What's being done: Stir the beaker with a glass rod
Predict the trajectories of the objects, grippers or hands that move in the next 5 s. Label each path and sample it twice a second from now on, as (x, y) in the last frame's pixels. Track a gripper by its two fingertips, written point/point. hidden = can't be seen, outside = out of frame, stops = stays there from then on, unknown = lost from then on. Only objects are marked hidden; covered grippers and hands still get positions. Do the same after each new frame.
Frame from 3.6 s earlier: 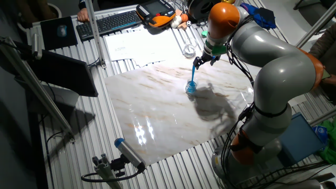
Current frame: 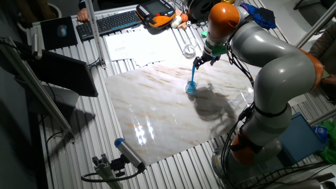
gripper: (197, 67)/(210, 64) (197, 68)/(209, 64) (200, 68)/(207, 66) (203, 68)/(204, 67) (203, 67)/(203, 67) (203, 68)/(203, 68) (203, 68)/(203, 68) (203, 67)/(203, 67) (197, 68)/(199, 67) (193, 70)/(197, 69) (191, 69)/(195, 69)

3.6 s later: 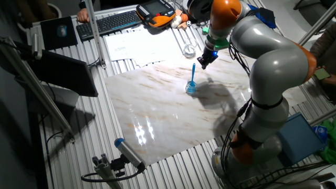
gripper: (203, 67)/(203, 67) (196, 68)/(198, 67) (192, 70)/(196, 69) (191, 69)/(195, 68) (189, 69)/(194, 68) (190, 69)/(194, 68) (191, 69)/(193, 69) (192, 69)/(194, 68) (194, 69)/(195, 68) stops

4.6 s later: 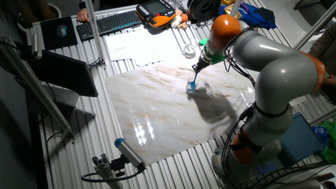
gripper: (195, 71)/(197, 71) (194, 71)/(195, 70) (195, 72)/(197, 71) (193, 74)/(194, 73) (193, 72)/(195, 71) (195, 75)/(196, 74) (193, 74)/(194, 73) (196, 73)/(197, 72) (195, 73)/(197, 72) (193, 70)/(199, 68) (192, 66)/(198, 64)

